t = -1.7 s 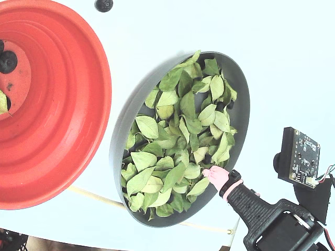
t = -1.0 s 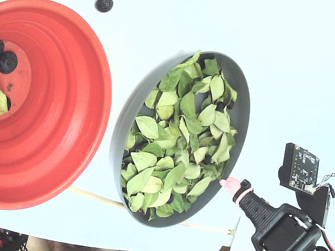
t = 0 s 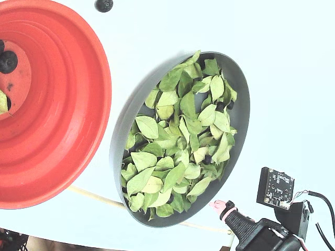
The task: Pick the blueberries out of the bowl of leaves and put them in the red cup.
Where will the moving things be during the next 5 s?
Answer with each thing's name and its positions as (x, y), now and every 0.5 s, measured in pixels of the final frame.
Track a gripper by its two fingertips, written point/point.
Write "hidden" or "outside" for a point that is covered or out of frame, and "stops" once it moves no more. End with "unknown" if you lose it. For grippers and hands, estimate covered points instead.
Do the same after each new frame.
gripper: (223, 207)/(219, 205) (213, 211)/(210, 209) (202, 210)/(199, 208) (194, 207)/(190, 204) (185, 206)/(180, 203) (180, 205)/(175, 202) (179, 203)/(174, 199) (174, 200)/(170, 196) (172, 197)/(167, 194) (165, 197)/(163, 195) (171, 195)/(169, 193)

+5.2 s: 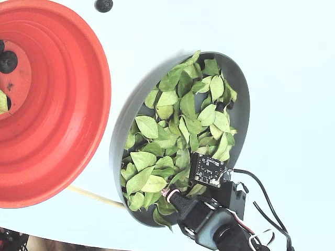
blueberry: hidden hidden hidden hidden hidden hidden hidden hidden (144, 167) (130, 157) (119, 144)
gripper: (173, 194)/(170, 192) (180, 192)/(177, 190) (185, 195)/(182, 194) (191, 191)/(188, 189) (192, 185)/(190, 184) (191, 181)/(188, 179) (183, 176)/(180, 174) (170, 172)/(166, 170) (154, 169)/(151, 168) (143, 159)/(139, 157) (133, 145)/(128, 143)

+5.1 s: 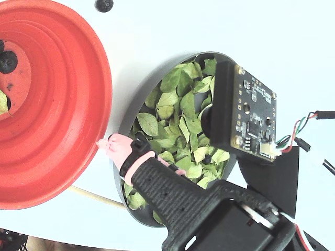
blueberry: (116, 143) (100, 134) (0, 81) stops
gripper: (129, 145)/(125, 143) (115, 139)/(109, 135) (115, 133)/(107, 128) (148, 137)/(142, 132) (183, 139)/(177, 133) (202, 147)/(197, 141) (212, 153)/(208, 148) (225, 167)/(221, 162) (239, 174)/(236, 169) (244, 178)/(240, 174) (239, 182)/(235, 177)

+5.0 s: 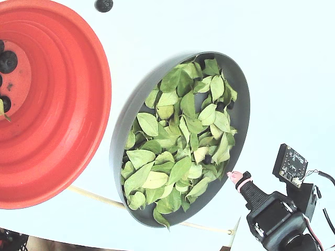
gripper: (239, 182)/(235, 177) (241, 180)/(238, 175) (233, 178)/(229, 173) (230, 174)/(227, 170) (222, 173)/(219, 168) (220, 168)/(217, 164) (216, 165)/(213, 161) (214, 163)/(211, 159) (211, 162)/(208, 158) (207, 162)/(204, 157) (204, 159)/(201, 155)

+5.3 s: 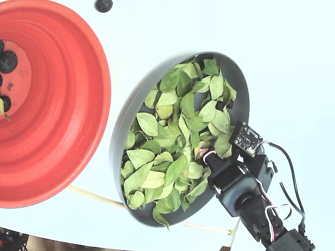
blueberry: hidden hidden hidden hidden (202, 162) (205, 163) (207, 163) (209, 162) (207, 163) (204, 160) (197, 155)
gripper: (202, 158)/(200, 156) (197, 161)/(196, 160) (198, 161)/(198, 161) (203, 161)/(203, 160) (207, 160)/(207, 159) (211, 161)/(211, 161) (215, 160)/(215, 160) (214, 158)/(214, 157) (212, 159)/(212, 159) (205, 155)/(205, 155) (204, 146)/(203, 146)

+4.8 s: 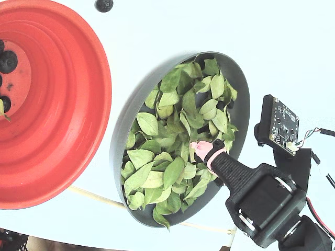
blueberry: (200, 156) (192, 153) (178, 150) (153, 152) (127, 160) (97, 152) (60, 123) (24, 94) (9, 83) stops
gripper: (204, 150)/(204, 150) (199, 142)/(199, 141) (187, 141)/(186, 140) (160, 141)/(160, 140) (132, 148)/(132, 148) (112, 145)/(111, 144) (100, 139)/(91, 133) (128, 144)/(121, 138) (168, 143)/(164, 139) (187, 150)/(183, 146) (209, 154)/(205, 151)

